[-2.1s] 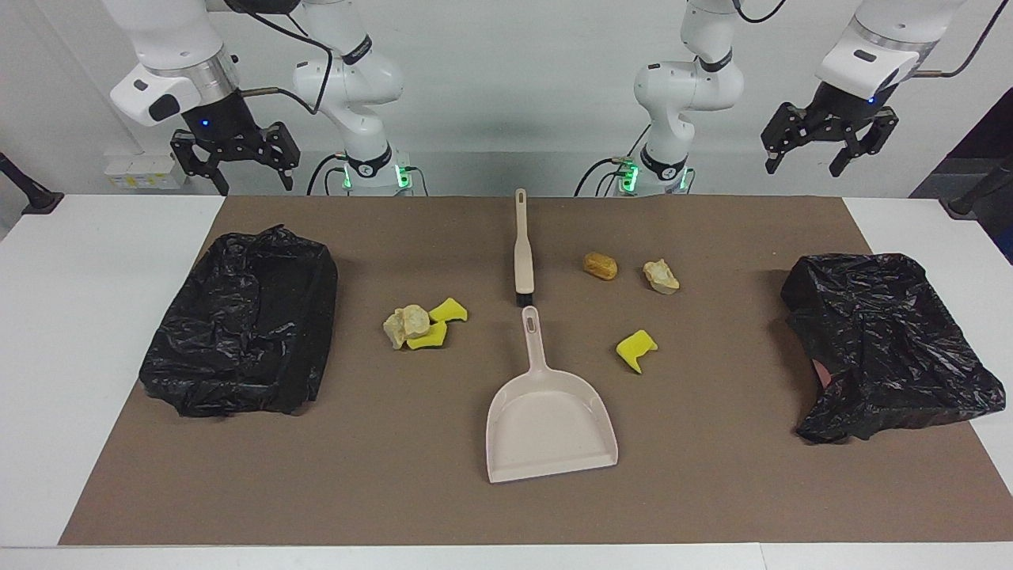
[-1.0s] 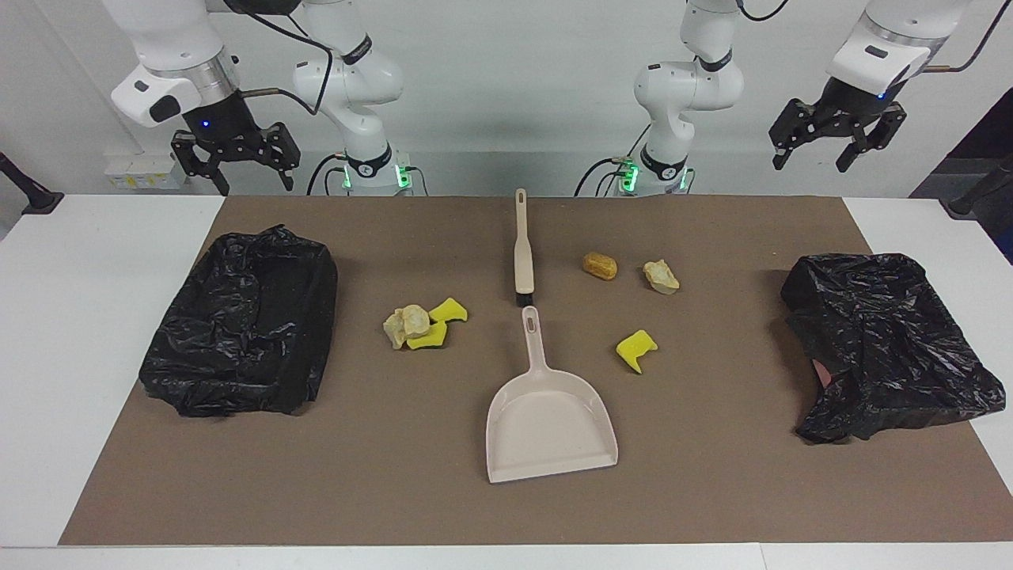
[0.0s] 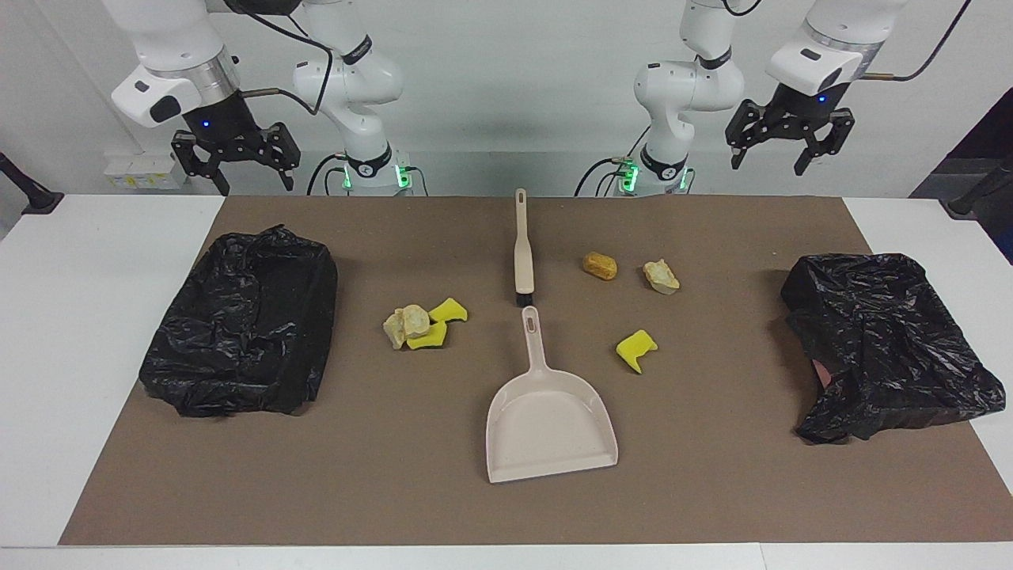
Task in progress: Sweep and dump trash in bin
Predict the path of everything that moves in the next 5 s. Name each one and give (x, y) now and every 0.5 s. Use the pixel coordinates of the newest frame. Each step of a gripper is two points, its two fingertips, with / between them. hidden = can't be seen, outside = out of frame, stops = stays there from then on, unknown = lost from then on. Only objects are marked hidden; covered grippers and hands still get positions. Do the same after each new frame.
beige hand brush: (522, 250) (522, 250) (522, 250) (522, 250) (522, 250) (522, 250) (522, 252) (524, 250) (582, 259) (677, 286) (725, 288)
robot's left gripper: (739, 165)/(797, 171) (661, 168)/(715, 177) (570, 190)/(616, 197) (521, 204)/(561, 208) (507, 215)/(544, 219) (509, 216)/(543, 220) (517, 219)/(537, 221) (525, 216)/(535, 217) (577, 217)/(588, 218) (660, 242)/(672, 240) (700, 246)/(711, 243)
robot's right gripper: (228, 192)/(287, 187) (229, 191)/(288, 186) (229, 191)/(288, 187) (229, 190)/(288, 186) (229, 189)/(288, 185) (230, 190)/(289, 185) (230, 190)/(289, 185) (231, 190)/(289, 185) (241, 191)/(300, 185) (360, 242)/(415, 239) (467, 304)/(517, 298)

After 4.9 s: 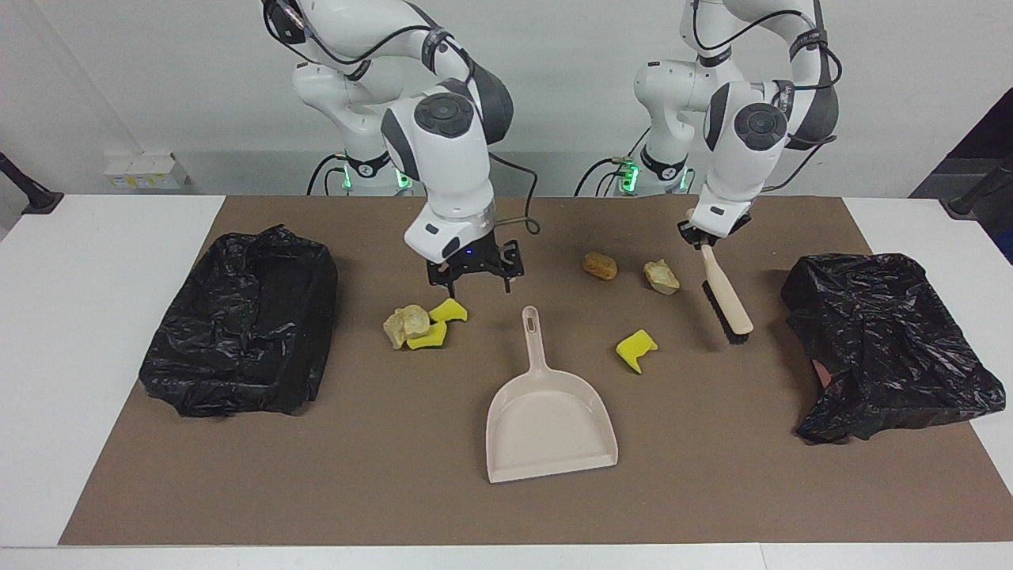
beige hand brush: (723, 290) (731, 282) (730, 280) (727, 279) (723, 278) (714, 275) (700, 271) (680, 268) (637, 269) (584, 264) (586, 270)
beige dustpan: (548, 412) (548, 412) (548, 412) (549, 413) (548, 406) (524, 342) (511, 293) (512, 269) (522, 273) stops
orange-brown lump: (600, 266) (600, 266) (600, 266) (600, 266) (600, 266) (600, 266) (600, 266) (599, 266) (582, 266) (538, 268) (521, 269)
pale beige chunk: (660, 277) (660, 277) (660, 277) (660, 277) (660, 277) (660, 277) (660, 277) (655, 277) (615, 277) (562, 276) (554, 275)
robot's left gripper: (697, 247)/(708, 244) (704, 240)/(715, 237) (705, 238)/(716, 235) (704, 237)/(715, 235) (700, 236)/(711, 233) (693, 233)/(704, 231) (675, 229)/(685, 227) (658, 229)/(668, 226) (619, 229)/(629, 227) (564, 226)/(574, 226) (575, 221)/(586, 223)
robot's right gripper: (454, 295)/(504, 290) (506, 335)/(551, 330) (510, 345)/(549, 339) (519, 353)/(538, 349) (511, 352)/(526, 349) (463, 290)/(474, 281) (450, 259)/(454, 248) (456, 253)/(460, 242) (469, 256)/(473, 246) stops

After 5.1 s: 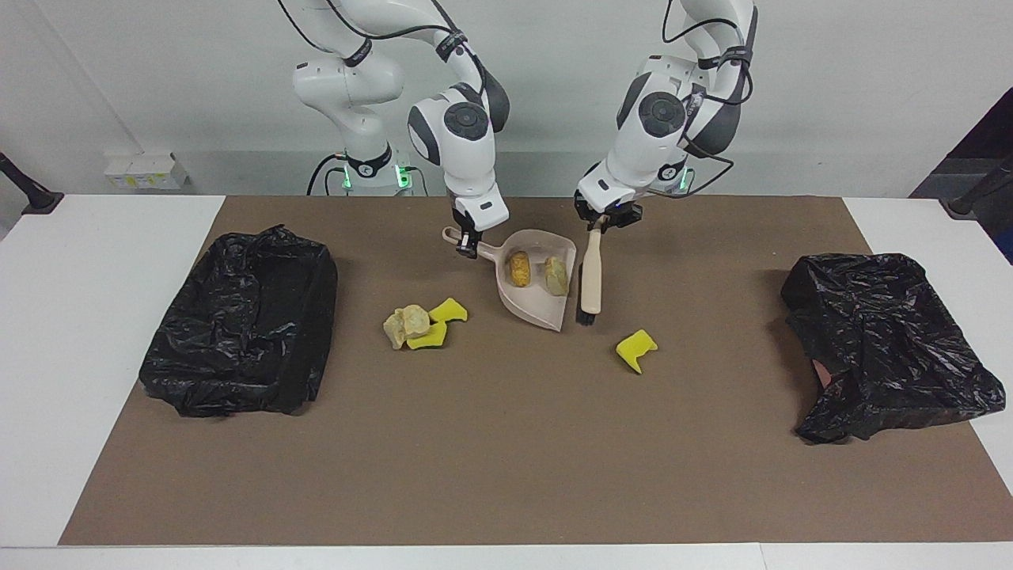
beige hand brush: (590, 272) (664, 318) (669, 341) (620, 319) (585, 286) (595, 270) (603, 259) (607, 259) (578, 238) (542, 217) (532, 215)
beige dustpan: (527, 274) (535, 277) (538, 280) (538, 280) (538, 280) (538, 280) (532, 282) (500, 284) (412, 279) (289, 270) (220, 265)
orange-brown lump: (519, 269) (529, 271) (530, 274) (528, 273) (526, 271) (526, 271) (521, 272) (490, 274) (401, 267) (275, 257) (207, 253)
pale beige chunk: (556, 275) (560, 280) (562, 283) (557, 278) (551, 271) (552, 271) (548, 274) (520, 273) (434, 261) (311, 251) (242, 252)
yellow sponge piece: (636, 348) (636, 348) (629, 342) (592, 317) (555, 293) (563, 295) (565, 298) (538, 297) (445, 288) (304, 281) (234, 282)
robot's left gripper: (590, 229)/(601, 231) (671, 272)/(682, 277) (694, 308)/(704, 314) (631, 274)/(640, 281) (600, 245)/(610, 251) (603, 223)/(614, 225) (593, 212)/(604, 213) (603, 217)/(614, 216) (563, 197)/(573, 196) (528, 181)/(538, 180) (519, 183)/(529, 183)
robot's right gripper: (472, 258)/(476, 247) (481, 257)/(486, 247) (483, 258)/(488, 248) (482, 258)/(488, 248) (482, 258)/(487, 248) (482, 258)/(487, 248) (481, 259)/(486, 249) (451, 265)/(456, 255) (343, 263)/(351, 251) (208, 244)/(219, 231) (134, 238)/(145, 226)

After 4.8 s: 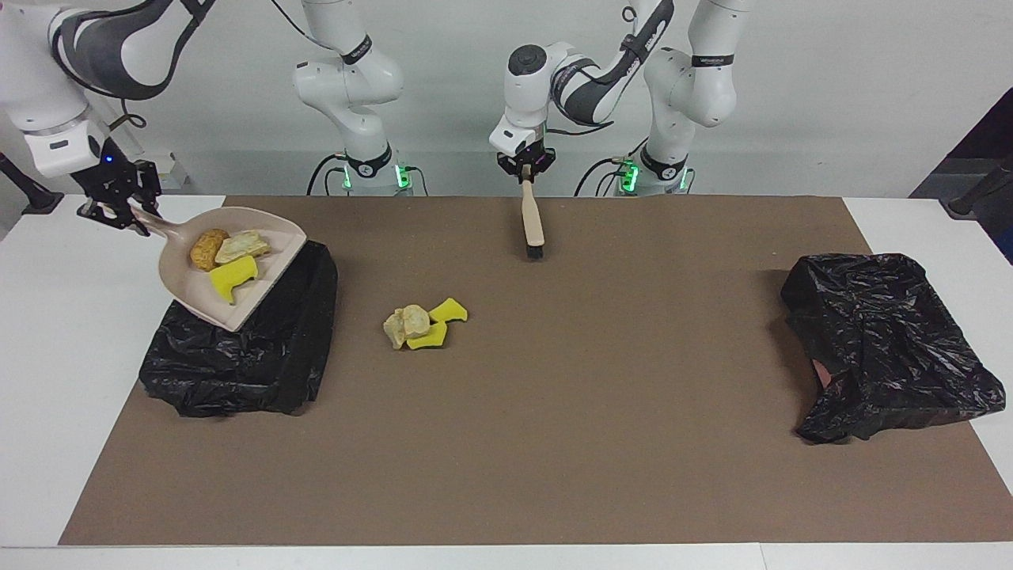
beige dustpan: (223, 263) (214, 271) (206, 269) (198, 248) (200, 211) (227, 194) (280, 215) (376, 275) (471, 332) (557, 374) (562, 387)
orange-brown lump: (207, 249) (206, 261) (239, 274) (261, 275) (259, 274) (253, 279) stops
pale beige chunk: (242, 247) (242, 263) (269, 277) (284, 281) stops
yellow sponge piece: (233, 277) (237, 291) (258, 307) (266, 309) (252, 297) (259, 293) stops
robot's left gripper: (519, 181)/(528, 181) (519, 186)/(531, 184) (519, 203)/(557, 202) (600, 240)/(645, 243) (699, 224)/(753, 225) (769, 178)/(828, 182) (784, 176)/(844, 179) (788, 169)/(849, 174) stops
robot's right gripper: (146, 234)/(157, 223) (128, 244)/(137, 231) (126, 248)/(132, 234) (122, 230)/(126, 215) (121, 184)/(126, 169) (150, 162)/(155, 147) (199, 164)/(208, 152) (335, 197)/(351, 191) (455, 268)/(471, 267) (546, 311)/(561, 310) (545, 326)/(562, 325)

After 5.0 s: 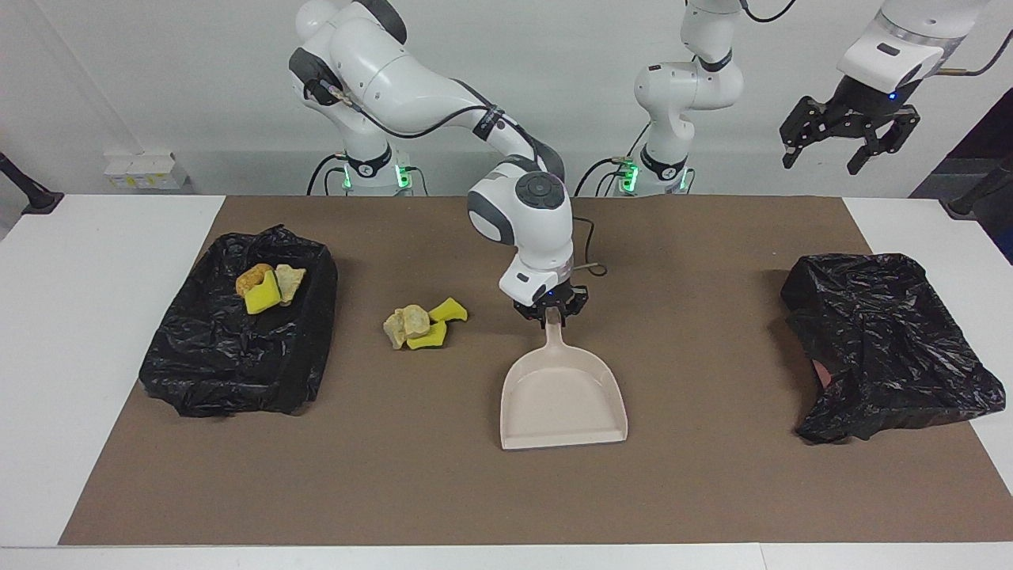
beige hand brush: hidden hidden (532, 212) (532, 212) (532, 212) (533, 213) (530, 217) (495, 223) (434, 253) (366, 318) (380, 321)
beige dustpan: (562, 388) (562, 386) (562, 386) (562, 386) (562, 386) (562, 386) (562, 386) (561, 386) (554, 387) (558, 369) (548, 346)
robot's left gripper: (791, 164)/(851, 169) (791, 164)/(851, 169) (788, 163)/(848, 168) (749, 202)/(808, 210) (624, 262)/(676, 269) (547, 314)/(592, 319) (534, 321)/(577, 324) (540, 325)/(572, 327) (548, 327)/(563, 328) (580, 304)/(595, 310) (594, 298)/(604, 309)
robot's right gripper: (544, 327)/(562, 325) (523, 306)/(566, 298) (523, 211)/(566, 204) (511, 180)/(549, 173) (507, 188)/(542, 182) (517, 191)/(542, 185) (525, 191)/(535, 189) (496, 185)/(507, 183) (424, 221)/(436, 221) (359, 279)/(371, 278) (369, 282)/(381, 282)

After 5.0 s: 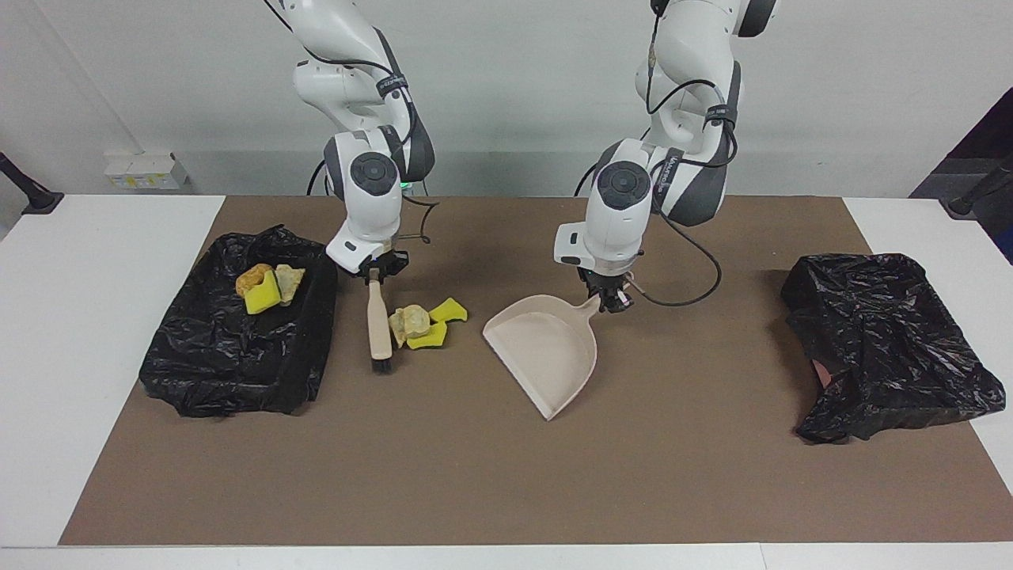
beige hand brush: (378, 321) (410, 312) (472, 303) (493, 288) (470, 263) (463, 248) (520, 253) stops
beige dustpan: (548, 347) (552, 323) (554, 313) (561, 312) (578, 313) (609, 315) (708, 297) (820, 283) (902, 288) (955, 291) (974, 279)
pale beige chunk: (399, 326) (430, 318) (496, 310) (534, 306) (548, 303) (579, 304) (675, 285) (782, 273) (860, 280) (899, 287) (891, 289)
pale beige chunk: (416, 320) (443, 320) (508, 320) (544, 324) (558, 322) (589, 323) (687, 305) (805, 292) (884, 297) (911, 314) (891, 330)
yellow sponge piece: (449, 310) (467, 306) (504, 292) (530, 285) (548, 282) (581, 283) (673, 263) (775, 251) (851, 256) (897, 263) (889, 271)
yellow sponge piece with green backing: (427, 336) (449, 344) (509, 339) (537, 343) (549, 344) (581, 345) (685, 326) (816, 311) (896, 319) (924, 336) (912, 350)
robot's left gripper: (593, 298)/(603, 309) (604, 292)/(610, 303) (603, 284)/(608, 296) (606, 285)/(611, 297) (617, 290)/(620, 302) (663, 296)/(667, 309) (767, 280)/(773, 293) (884, 257)/(896, 269) (969, 251)/(982, 263) outside outside
robot's right gripper: (368, 282)/(381, 282) (402, 277)/(413, 275) (464, 272)/(474, 269) (501, 258)/(512, 254) (440, 228)/(453, 226) (454, 209)/(466, 208) (513, 218)/(525, 218) (516, 223)/(527, 223) (513, 226)/(529, 225) (488, 240)/(529, 238) (366, 280)/(415, 277)

